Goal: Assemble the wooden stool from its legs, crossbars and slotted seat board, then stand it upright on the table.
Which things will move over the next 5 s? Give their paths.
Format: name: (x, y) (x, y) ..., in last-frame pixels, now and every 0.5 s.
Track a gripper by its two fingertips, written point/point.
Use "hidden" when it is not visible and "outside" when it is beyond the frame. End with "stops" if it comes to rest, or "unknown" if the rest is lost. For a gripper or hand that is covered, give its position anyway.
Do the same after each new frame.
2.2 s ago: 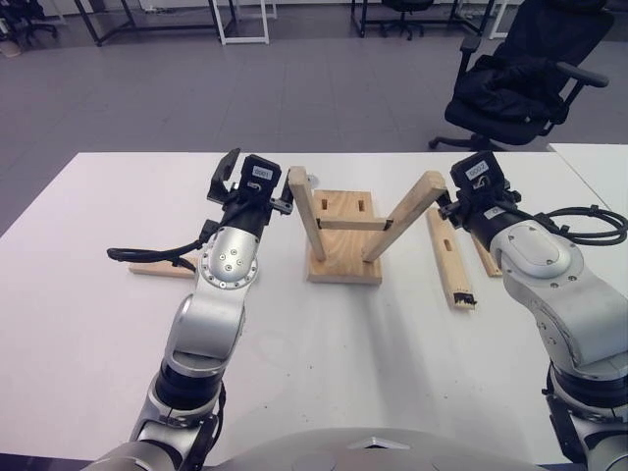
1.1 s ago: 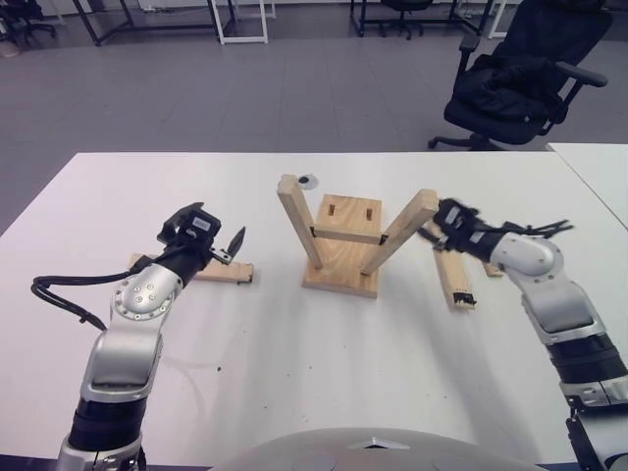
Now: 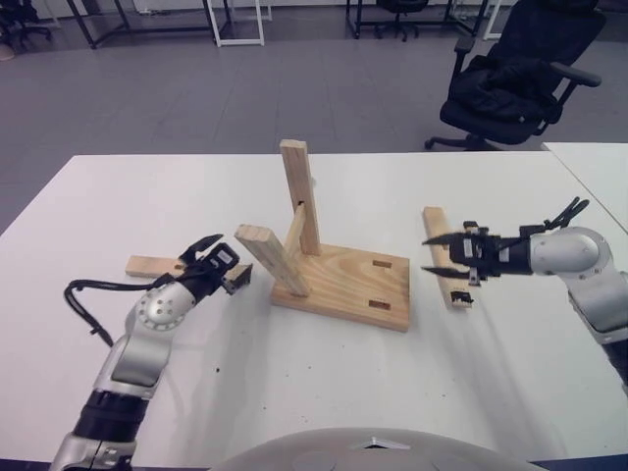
wooden stool seat with two legs and crossbar: (319, 259) (338, 256) (355, 252) (353, 250) (354, 251) (357, 252) stops
slotted wooden leg: (191, 268) (191, 268) (191, 268) (201, 271) (240, 283) (251, 287) (261, 292) (265, 293) stops
left gripper: (223, 235)/(252, 264) (254, 237)/(282, 267) (262, 233)/(291, 259) (177, 221)/(218, 240) (212, 240)/(244, 264) (208, 237)/(237, 264) (204, 234)/(230, 264) (217, 228)/(243, 257) (226, 225)/(253, 252) (224, 226)/(251, 253) (203, 218)/(235, 240)
right gripper: (421, 268)/(422, 243) (403, 263)/(406, 241) (402, 279)/(405, 259) (431, 241)/(448, 229) (426, 246)/(443, 233) (431, 248)/(447, 235) (436, 250)/(452, 237) (462, 250)/(481, 243) (481, 249)/(501, 247) stops

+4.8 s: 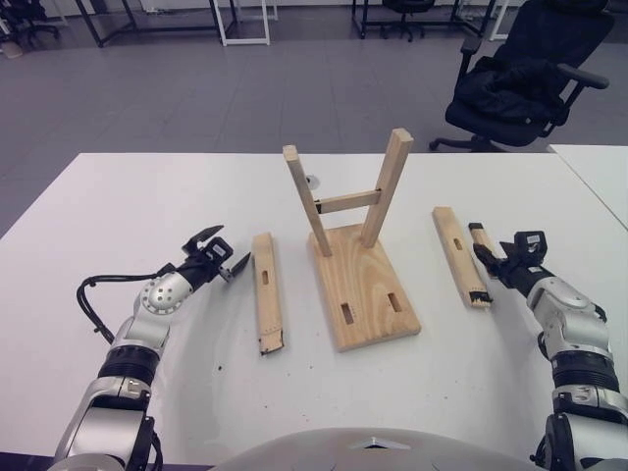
slotted wooden leg: (267, 292) (267, 292) (267, 292) (267, 292) (267, 292) (267, 292) (267, 292) (265, 293) (254, 297) (243, 301) (232, 303)
short wooden crossbar with black tip: (484, 249) (493, 248) (483, 26) (314, 43) (289, 102) (230, 217) (228, 260) (233, 263) (234, 266) (235, 269) (221, 270)
left gripper: (224, 226)/(250, 252) (173, 207)/(213, 222) (214, 0)/(237, 0) (283, 5)/(304, 5) (265, 58)/(278, 55) (207, 194)/(218, 189) (206, 241)/(215, 236) (214, 246)/(223, 241) (223, 247)/(233, 244) (233, 249)/(243, 246) (216, 279)/(246, 283)
right gripper: (474, 244)/(499, 242) (487, 253)/(505, 251) (471, 56)/(503, 40) (314, 72)/(340, 40) (319, 131)/(343, 94) (369, 233)/(392, 199) (391, 251)/(413, 225) (388, 256)/(409, 229) (389, 258)/(410, 231) (391, 260)/(411, 233) (392, 263)/(412, 236)

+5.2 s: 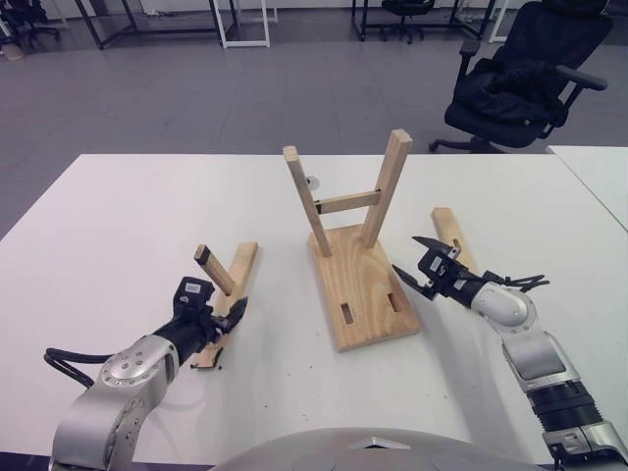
slotted wooden leg: (228, 303) (228, 303) (288, 189) (348, 76) (370, 158) (391, 240) (446, 250) (457, 240) (437, 237) (433, 238) (432, 240)
short wooden crossbar with black tip: (215, 270) (215, 269) (264, 148) (313, 27) (341, 125) (370, 223) (418, 244) (416, 251) (388, 257) (384, 260) (383, 269)
left gripper: (209, 290)/(247, 297) (204, 313)/(235, 321) (247, 206)/(279, 225) (290, 99)/(322, 129) (310, 167)/(337, 195) (329, 235)/(352, 262) (305, 242)/(341, 277) (297, 237)/(341, 277) (279, 239)/(325, 271) (246, 246)/(293, 268) (240, 243)/(288, 262)
right gripper: (392, 264)/(412, 237) (391, 273)/(411, 244) (380, 147)/(398, 134) (368, 22)/(385, 24) (400, 101)/(414, 104) (433, 181)/(443, 184) (481, 190)/(494, 192) (479, 183)/(494, 183) (442, 180)/(458, 177) (433, 180)/(449, 176) (428, 189)/(444, 182)

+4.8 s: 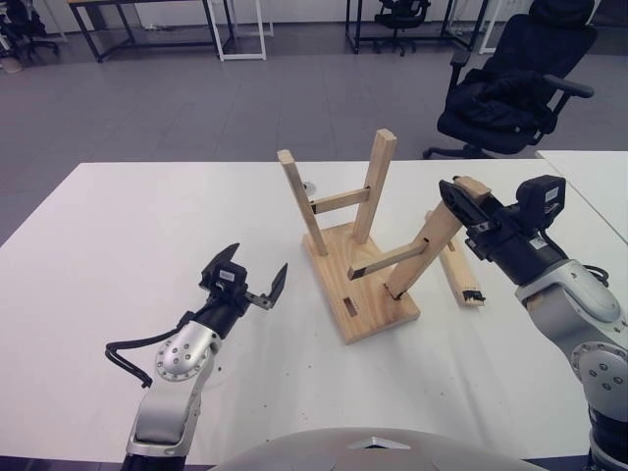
wooden stool seat with two legs and crossbar: (353, 248) (354, 247) (357, 243) (361, 235) (365, 228) (358, 223) (352, 218) stops
slotted wooden leg: (437, 238) (438, 239) (449, 233) (447, 229) (446, 225) (438, 218) (430, 210) stops
slotted wooden leg with black tape: (455, 257) (458, 257) (461, 256) (461, 256) (461, 256) (461, 256) (461, 256) (461, 256) (462, 256) (435, 193) (365, 35)
short wooden crossbar with black tip: (388, 259) (391, 260) (405, 241) (401, 244) (396, 246) (390, 240) (383, 233) stops
left gripper: (239, 243)/(287, 263) (246, 241)/(294, 260) (256, 233)/(301, 252) (259, 223)/(301, 241) (262, 213)/(301, 230) (249, 211)/(292, 227) (237, 209)/(282, 224) (229, 209)/(276, 223) (239, 210)/(284, 227) (243, 157)/(284, 171) (245, 26)/(276, 28)
right gripper: (440, 182)/(455, 178) (439, 184)/(455, 180) (462, 174)/(477, 174) (456, 176)/(471, 175) (449, 179)/(465, 176) (480, 141)/(499, 139) (510, 104)/(533, 103) (440, 240)/(466, 236) (445, 254)/(470, 249) (422, 203)/(448, 191) (360, 61)/(390, 32)

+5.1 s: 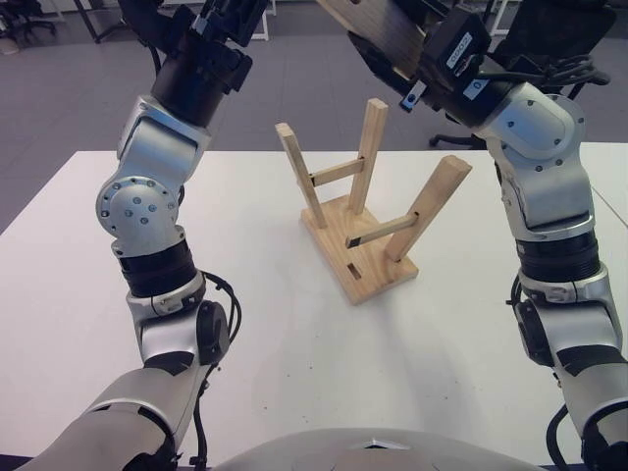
wooden stool seat with two legs and crossbar: (349, 217) (349, 217) (349, 217) (349, 217) (348, 216) (340, 214) (326, 211) (328, 211) (328, 211) (328, 211) (336, 206)
slotted wooden leg: (427, 208) (427, 208) (427, 208) (427, 208) (423, 209) (402, 216) (371, 222) (372, 222) (372, 222) (372, 222) (383, 217)
slotted wooden leg with black tape: (351, 3) (302, 40) (289, 33) (255, 52) (255, 188) (255, 228) (246, 233) (261, 220) (269, 219) (278, 219) (290, 213)
short wooden crossbar with black tip: (381, 231) (381, 231) (381, 231) (381, 231) (376, 231) (352, 231) (320, 228) (321, 228) (323, 229) (325, 231) (335, 224)
left gripper: (245, 0)/(275, 0) (250, 0)/(272, 0) (230, 0)/(251, 0) (198, 27)/(218, 26) (234, 146)/(247, 140) (226, 196)/(238, 189) (221, 202)/(233, 195) (237, 183)/(252, 178) (247, 180)/(264, 177) (257, 178)/(276, 176) (262, 160)/(287, 159)
right gripper: (347, 32)/(378, 0) (330, 85)/(350, 38) (333, 87)/(359, 32) (363, 106)/(397, 42) (446, 186)/(474, 158) (387, 266)/(406, 239) (366, 280)/(385, 250) (366, 276)/(385, 247) (345, 223)/(376, 194) (324, 171)/(367, 140) (316, 186)/(326, 141)

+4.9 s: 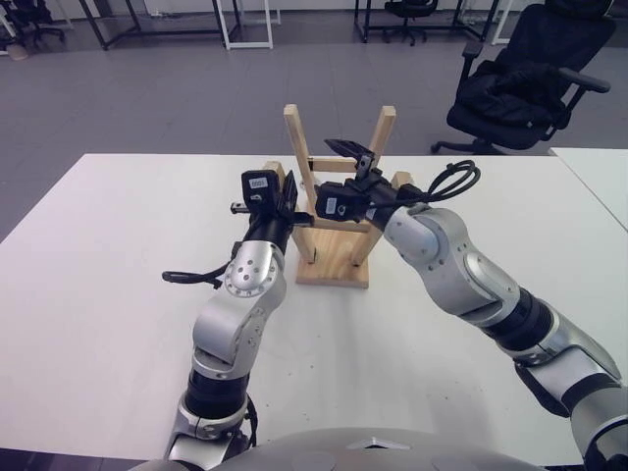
wooden stool seat with two legs and crossbar: (337, 206) (336, 204) (336, 205) (336, 207) (335, 203) (335, 202) (344, 232) (353, 240) (358, 242) (355, 245) (349, 250)
slotted wooden leg: (383, 218) (385, 215) (386, 215) (386, 218) (386, 216) (384, 216) (323, 271) (297, 276) (281, 270) (273, 252) (275, 212)
slotted wooden leg with black tape: (289, 213) (290, 212) (290, 213) (290, 216) (287, 213) (286, 212) (257, 219) (257, 210) (263, 202) (271, 212) (280, 236)
short wooden crossbar with black tip: (335, 225) (336, 223) (337, 223) (337, 226) (336, 224) (335, 223) (290, 250) (279, 243) (275, 232) (274, 227) (278, 222)
left gripper: (274, 173)/(291, 170) (214, 107)/(271, 114) (193, 41)/(253, 48) (256, 105)/(301, 122) (221, 30)/(277, 42) (237, 92)/(282, 100) (123, 192)/(171, 192) (175, 246)/(215, 252) (232, 278)/(265, 291) (230, 283)/(263, 298) (221, 275)/(256, 285)
right gripper: (315, 185)/(324, 140) (321, 188)/(333, 144) (345, 92)/(387, 40) (363, 137)/(396, 118) (389, 55)/(423, 41) (395, 101)/(428, 97) (366, 138)/(397, 96) (380, 212)/(402, 177) (395, 269)/(412, 245) (400, 276)/(420, 251) (413, 270)/(436, 245)

